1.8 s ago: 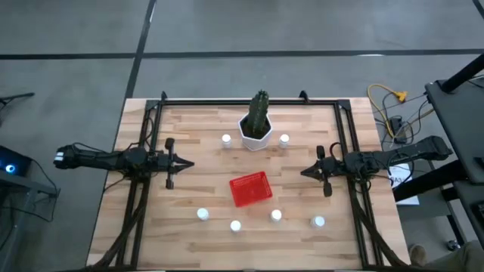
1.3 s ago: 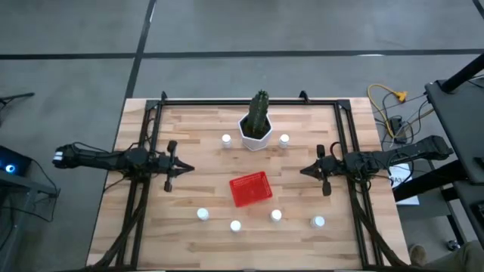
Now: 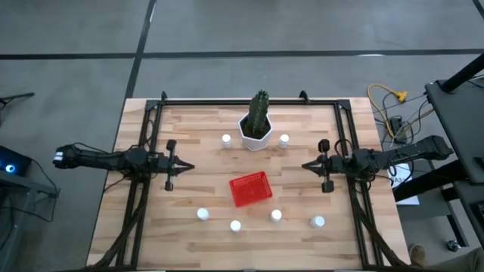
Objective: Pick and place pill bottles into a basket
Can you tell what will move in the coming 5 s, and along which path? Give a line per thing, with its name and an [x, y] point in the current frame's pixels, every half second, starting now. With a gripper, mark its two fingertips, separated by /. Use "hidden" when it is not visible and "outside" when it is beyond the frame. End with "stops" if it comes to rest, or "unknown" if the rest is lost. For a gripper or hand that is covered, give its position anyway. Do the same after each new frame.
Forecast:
robot's right gripper: [301, 166]/[301, 166] [303, 157]/[303, 157] [311, 148]/[311, 148] [306, 154]/[306, 154] [305, 155]/[305, 155] [308, 178]/[308, 178] [308, 178]/[308, 178] [306, 169]/[306, 169] stops

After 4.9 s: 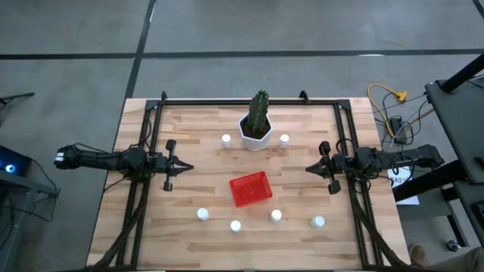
robot's right gripper: [305, 170]/[305, 170] [305, 170]/[305, 170] [305, 170]/[305, 170] [305, 170]/[305, 170] [305, 170]/[305, 170] [306, 169]/[306, 169] [306, 169]/[306, 169] [306, 156]/[306, 156] [310, 146]/[310, 146] [300, 141]/[300, 141] [294, 144]/[296, 141]

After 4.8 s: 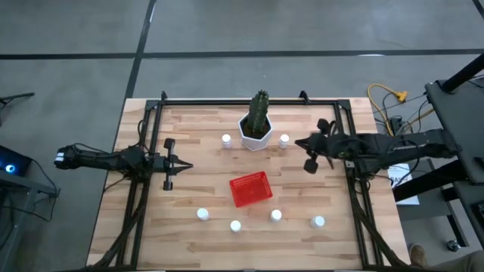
robot's right gripper: [295, 142]/[295, 142] [292, 145]/[295, 138] [289, 149]/[293, 140] [287, 146]/[294, 134] [285, 151]/[291, 136] [285, 149]/[291, 136] [285, 145]/[293, 132] [283, 147]/[291, 132] [280, 146]/[288, 132] [278, 146]/[285, 132] [278, 143]/[286, 129]

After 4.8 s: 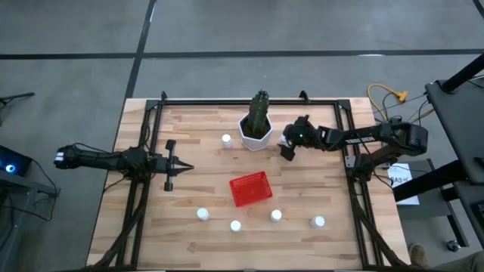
white pill bottle: [284, 141] [284, 141] [284, 141] [284, 141] [284, 141] [283, 141] [282, 145] [274, 160] [265, 170] [258, 177] [259, 181]
robot's right gripper: [277, 144]/[285, 129] [279, 145]/[287, 130] [280, 145]/[286, 131] [280, 144]/[285, 133] [281, 142]/[283, 136] [281, 142]/[283, 136] [279, 147]/[280, 142] [274, 163]/[274, 157] [263, 170]/[263, 164] [260, 181]/[259, 175] [259, 184]/[258, 177]

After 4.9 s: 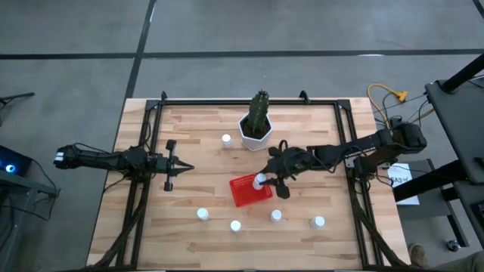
robot's left gripper: [194, 168]/[194, 168] [194, 168]/[194, 168] [194, 168]/[194, 168] [194, 168]/[194, 168] [194, 168]/[194, 168] [194, 168]/[194, 168] [194, 168]/[194, 168] [194, 168]/[194, 168] [193, 170]/[193, 170] [192, 176]/[192, 176] [192, 178]/[192, 178]
robot's right gripper: [259, 183]/[258, 176] [257, 187]/[256, 181] [256, 184]/[255, 177] [258, 182]/[258, 176] [257, 183]/[257, 177] [257, 182]/[257, 176] [257, 184]/[257, 172] [254, 183]/[254, 172] [252, 193]/[249, 182] [255, 209]/[252, 199] [260, 221]/[257, 211]

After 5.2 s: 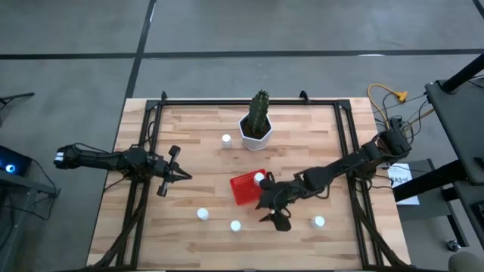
robot's right gripper: [260, 221]/[256, 210] [257, 210]/[255, 200] [268, 215]/[267, 204] [264, 216]/[263, 206] [257, 214]/[255, 202] [263, 212]/[263, 196] [269, 217]/[269, 202] [274, 217]/[274, 202] [277, 222]/[276, 207] [277, 223]/[277, 208] [277, 220]/[277, 212]

